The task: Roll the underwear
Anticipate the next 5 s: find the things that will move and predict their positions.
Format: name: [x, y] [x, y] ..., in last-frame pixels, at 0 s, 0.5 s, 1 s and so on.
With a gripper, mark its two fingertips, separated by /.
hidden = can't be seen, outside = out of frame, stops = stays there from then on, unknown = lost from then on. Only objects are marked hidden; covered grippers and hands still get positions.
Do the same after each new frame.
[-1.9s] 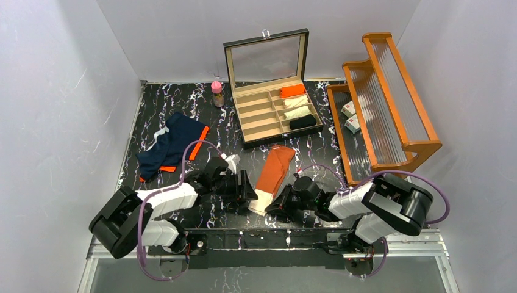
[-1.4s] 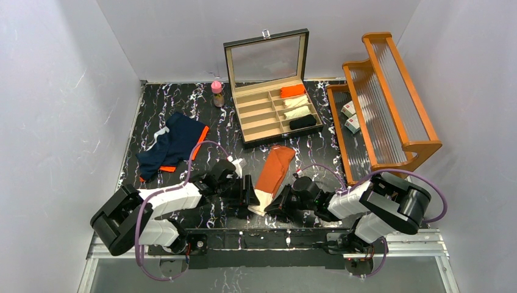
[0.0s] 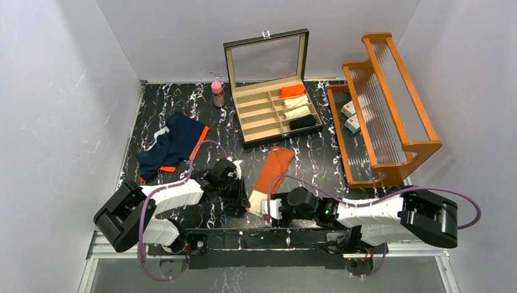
robot's left gripper: [248, 205]/[249, 205] [248, 205]/[249, 205] [248, 205]/[249, 205] [248, 205]/[249, 205] [243, 205]/[248, 204] [240, 201]/[253, 200] [241, 200]/[254, 199] [242, 198]/[256, 199] [246, 207]/[258, 201] [258, 207]/[263, 203] [255, 205]/[256, 204]
robot's right gripper: [272, 212]/[271, 198] [265, 217]/[262, 205] [260, 217]/[258, 212] [259, 214]/[259, 214] [260, 210]/[260, 210] [262, 213]/[262, 213] [267, 203]/[267, 203] [273, 202]/[273, 202] [272, 205]/[272, 205] [272, 203]/[272, 203] [271, 218]/[276, 205]

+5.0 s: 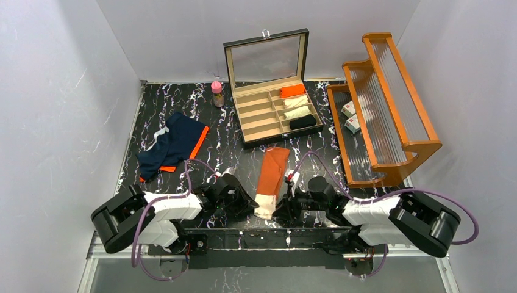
robot's left gripper: [256, 205]/[257, 204] [252, 204]/[254, 203] [249, 204]/[258, 198] [249, 209]/[252, 208] [249, 207]/[250, 206] [250, 206]/[251, 205] [247, 208]/[248, 207] [246, 209]/[247, 208] [243, 206]/[247, 203] [235, 200]/[250, 191] [234, 196]/[250, 191]
robot's right gripper: [272, 214]/[275, 207] [268, 226]/[269, 204] [267, 217]/[266, 203] [267, 217]/[264, 203] [263, 220]/[260, 208] [259, 220]/[256, 208] [256, 215]/[255, 208] [255, 212]/[255, 212] [255, 214]/[255, 214] [258, 213]/[258, 213] [259, 204]/[259, 204]

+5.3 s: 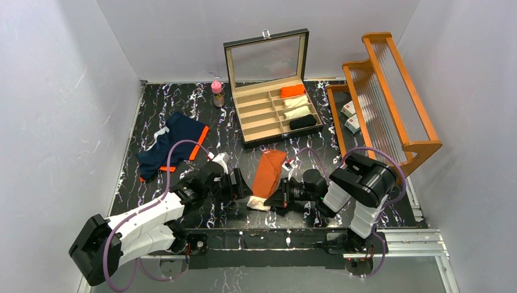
robot's left gripper: [237, 195]/[252, 192] [244, 198]/[258, 198] [244, 202]/[256, 202] [251, 197]/[254, 197] [253, 197]/[255, 197] [254, 199]/[255, 199] [253, 200]/[255, 200] [253, 201]/[254, 201] [252, 202]/[254, 202] [247, 203]/[254, 202] [248, 197]/[259, 195]
robot's right gripper: [264, 202]/[264, 202] [264, 201]/[264, 201] [264, 199]/[264, 199] [264, 199]/[265, 199] [268, 184]/[276, 181] [274, 185]/[278, 178] [262, 215]/[262, 206] [262, 210]/[261, 200] [262, 207]/[262, 205] [261, 209]/[261, 208] [263, 212]/[263, 211]

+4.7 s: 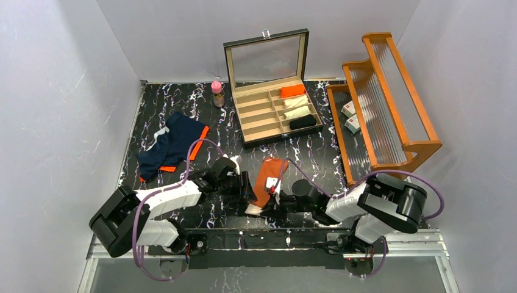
orange underwear with cream waistband: [267, 185] [271, 183] [273, 182] [273, 182] [274, 182] [278, 181] [282, 180] [282, 180] [280, 179] [275, 181] [268, 186]
robot's left gripper: [247, 201]/[257, 199] [249, 194]/[260, 192] [249, 197]/[260, 196] [247, 202]/[255, 201] [253, 198]/[259, 197] [259, 195]/[263, 195] [261, 195]/[265, 194] [261, 195]/[265, 194] [259, 195]/[264, 195] [246, 195]/[258, 194] [231, 196]/[245, 193]
robot's right gripper: [260, 212]/[260, 211] [265, 210]/[265, 209] [267, 205]/[267, 206] [267, 205]/[267, 206] [266, 203]/[267, 204] [266, 189]/[272, 190] [270, 195]/[278, 187] [268, 205]/[272, 196] [269, 200]/[271, 196] [264, 199]/[265, 199] [256, 203]/[257, 203]

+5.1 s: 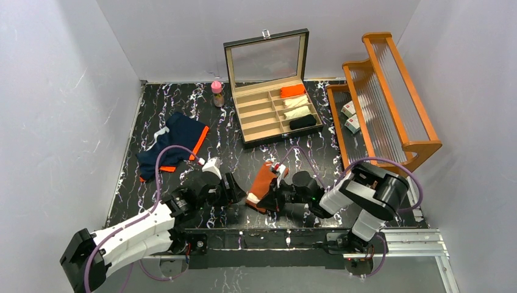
robot's left gripper: [231, 196]/[245, 193] [243, 197]/[257, 197] [249, 195]/[258, 191] [256, 191]/[258, 190] [254, 191]/[257, 190] [252, 192]/[254, 191] [250, 192]/[252, 191] [236, 195]/[246, 191] [241, 193]/[253, 189] [245, 195]/[257, 190] [253, 191]/[257, 190]
robot's right gripper: [257, 203]/[257, 202] [262, 199]/[262, 199] [263, 198]/[264, 198] [263, 196]/[266, 196] [268, 189]/[278, 181] [260, 209]/[264, 196] [260, 200]/[261, 198] [252, 205]/[253, 204] [261, 201]/[262, 200] [265, 197]/[265, 198] [263, 196]/[266, 196]

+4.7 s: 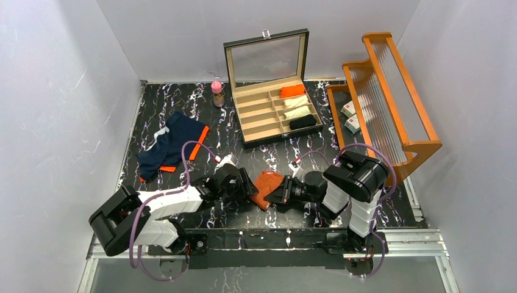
orange underwear with cream waistband: [267, 189] [269, 189] [270, 188] [270, 190] [267, 194] [268, 197] [272, 199] [267, 197] [252, 193] [246, 195] [245, 196]
robot's left gripper: [248, 194]/[258, 190] [256, 190]/[259, 189] [256, 190]/[259, 189] [255, 190]/[258, 189] [242, 193]/[256, 187] [243, 196]/[258, 190] [257, 199]/[267, 194] [260, 195]/[263, 194] [234, 191]/[238, 190] [231, 195]/[234, 192] [231, 195]/[234, 192]
robot's right gripper: [265, 197]/[265, 197] [262, 189]/[268, 187] [265, 195]/[272, 185] [262, 199]/[265, 193] [262, 200]/[262, 200] [267, 203]/[267, 203] [268, 204]/[268, 204] [264, 202]/[268, 202] [263, 191]/[272, 186] [242, 204]/[249, 193] [237, 205]/[242, 196]

